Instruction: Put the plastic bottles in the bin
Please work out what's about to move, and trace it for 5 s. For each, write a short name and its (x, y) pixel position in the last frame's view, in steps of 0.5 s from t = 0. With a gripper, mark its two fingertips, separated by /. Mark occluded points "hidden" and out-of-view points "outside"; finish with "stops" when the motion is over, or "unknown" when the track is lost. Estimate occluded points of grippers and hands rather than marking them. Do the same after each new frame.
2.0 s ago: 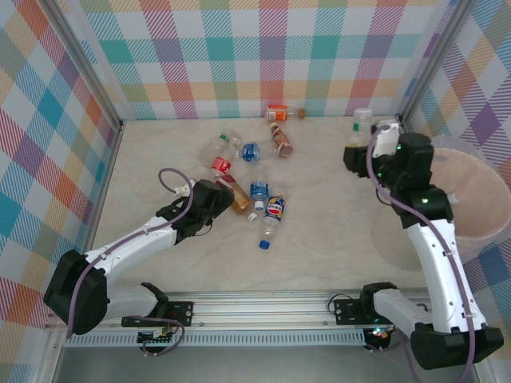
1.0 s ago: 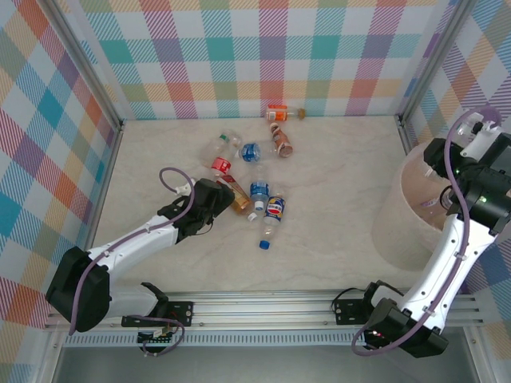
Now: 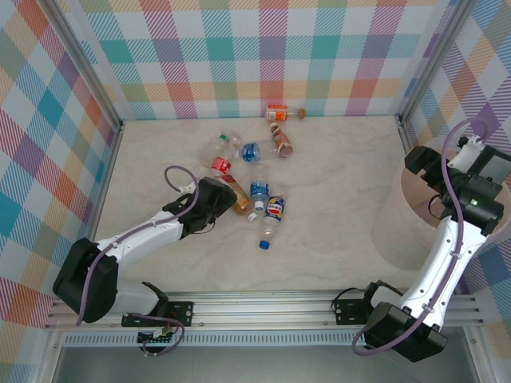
red-label Coca-Cola bottle: (224, 161) (224, 161) (224, 161) (224, 161) (224, 161) (225, 160) (225, 156) (232, 147) (262, 156) (288, 164) (299, 166)
robot's left gripper: (207, 213)/(228, 195) (208, 215)/(229, 197) (202, 212)/(222, 193) (187, 197)/(210, 184) (203, 173)/(226, 167) (212, 170)/(230, 168) (213, 169)/(228, 167) (217, 154)/(232, 153) (252, 172)/(265, 173) (281, 178)/(290, 180) (286, 180)/(295, 182)
robot's right gripper: (414, 154)/(439, 170) (391, 141)/(414, 152) (344, 141)/(367, 145) (321, 142)/(345, 144) (323, 144)/(349, 144) (324, 146)/(351, 146) (324, 149)/(350, 149) (321, 152)/(345, 156) (306, 150)/(325, 157) (289, 149)/(307, 157) (298, 142)/(308, 147)

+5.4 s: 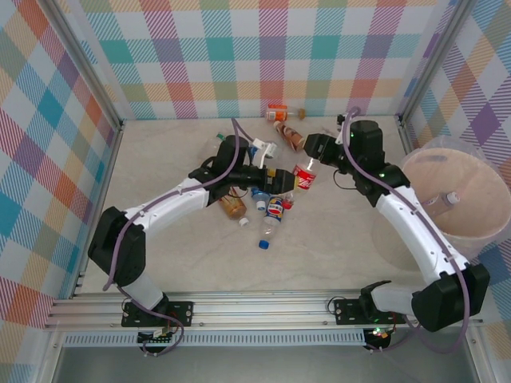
red-label Coca-Cola bottle: (308, 167) (362, 143) (394, 146) (413, 166) (422, 180) (420, 182) (421, 183) hidden hidden (421, 183) (421, 183)
robot's left gripper: (282, 178)/(298, 182) (248, 163)/(273, 165) (238, 167)/(264, 166) (236, 170)/(262, 167) (236, 174)/(262, 171) (237, 175)/(263, 171) (230, 176)/(257, 170) (208, 183)/(234, 172) (195, 192)/(220, 177) (193, 195)/(217, 179) (191, 196)/(216, 181)
robot's right gripper: (307, 140)/(319, 144) (355, 117)/(371, 120) (433, 95)/(454, 102) (455, 128)/(478, 134) (418, 156)/(448, 164) (410, 150)/(443, 160) (395, 140)/(428, 150) (350, 134)/(378, 135) (292, 164)/(320, 166) (275, 188)/(299, 195) (275, 196)/(296, 202)

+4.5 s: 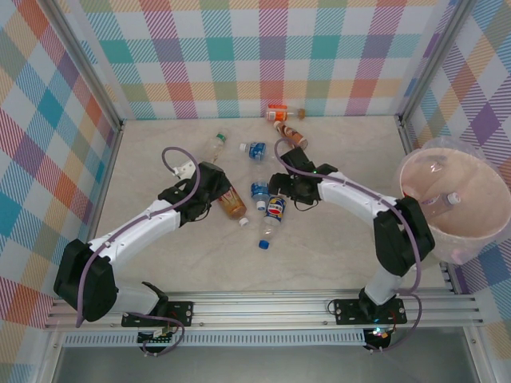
Pepsi bottle with blue cap: (272, 215) (275, 216) (279, 219) (291, 204) (316, 171) (367, 130) (431, 126) (483, 158) hidden hidden hidden
robot's left gripper: (193, 195)/(218, 179) (191, 196)/(216, 181) (191, 197)/(216, 181) (192, 198)/(217, 182) (194, 198)/(218, 183) (196, 198)/(220, 182) (197, 199)/(221, 183) (206, 194)/(230, 179) stops
robot's right gripper: (275, 188)/(299, 195) (275, 196)/(296, 202) (278, 201)/(294, 207) (286, 181)/(300, 184) (309, 145)/(325, 146) (365, 94)/(382, 95) (440, 90)/(462, 94) (493, 142)/outside (477, 159)/outside (464, 147)/(503, 164) (417, 131)/(450, 145)

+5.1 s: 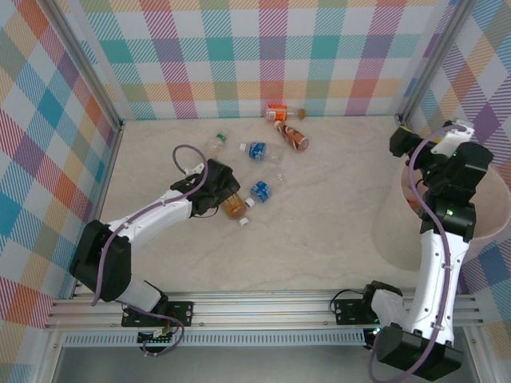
amber tea bottle with red and gold label: (231, 200) (231, 200) (230, 200) (227, 201) (238, 193) (258, 179) (278, 164) (289, 165) (298, 169) (329, 158) (384, 143)
robot's left gripper: (206, 200)/(229, 184) (214, 210)/(237, 195) (220, 214)/(242, 202) (223, 213)/(241, 206) (225, 208)/(240, 202) (248, 182)/(262, 181) (281, 171)/(292, 174) (287, 178)/(300, 183) (288, 180)/(304, 188) (273, 177)/(295, 186) (245, 172)/(271, 174)
robot's right gripper: (401, 129)/(433, 139) (368, 133)/(396, 138) (366, 135)/(394, 139) (357, 136)/(384, 140) (311, 151)/(333, 151) (297, 149)/(315, 154) (287, 142)/(300, 150) (283, 144)/(298, 153) (288, 148)/(300, 154) (315, 140)/(331, 144) (386, 105)/(412, 110)

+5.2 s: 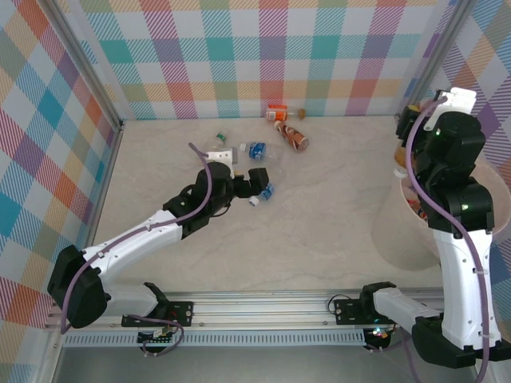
amber tea bottle with red and gold label: (410, 139) hidden (439, 202) (432, 205) (432, 205) hidden hidden (434, 207) stops
blue-label water bottle: (267, 185) (267, 185) (267, 185) (267, 185) (267, 185) (267, 185) (267, 185) (265, 183) (259, 179) (260, 173) (268, 171)
robot's left gripper: (236, 173)/(262, 170) (227, 179)/(254, 173) (232, 180)/(258, 173) (227, 182)/(253, 174) (221, 193)/(247, 184) (236, 191)/(262, 187) (246, 186)/(271, 190) (252, 188)/(268, 192) (250, 187)/(265, 191) (255, 181)/(269, 184) (266, 179)/(277, 181)
robot's right gripper: (417, 108)/(447, 115) (469, 132)/(502, 141) (468, 165)/outside (450, 159)/(492, 176) (417, 137)/(451, 156) (365, 129)/(389, 140) (344, 135)/(367, 143) (334, 142)/(356, 151) (321, 144)/(343, 152) (296, 146)/(315, 155) (272, 151)/(289, 161)

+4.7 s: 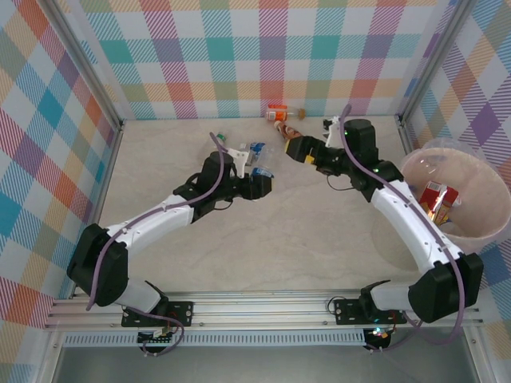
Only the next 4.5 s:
blue-label water bottle: (263, 171) (271, 171) (274, 172) (299, 165) hidden hidden hidden (437, 176) (432, 179) (430, 182)
robot's left gripper: (258, 180)/(271, 182) (269, 179)/(279, 180) (271, 181)/(281, 182) (268, 179)/(284, 183) (253, 173)/(273, 175) (257, 177)/(277, 176) stops
robot's right gripper: (286, 148)/(304, 157) (270, 149)/(286, 160) (271, 149)/(282, 156) (288, 145)/(301, 151) (398, 104)/(422, 109) (474, 118)/(503, 127) (476, 146)/(501, 156) (448, 144)/(476, 153) (457, 141)/(481, 154) (453, 164)/(475, 183)

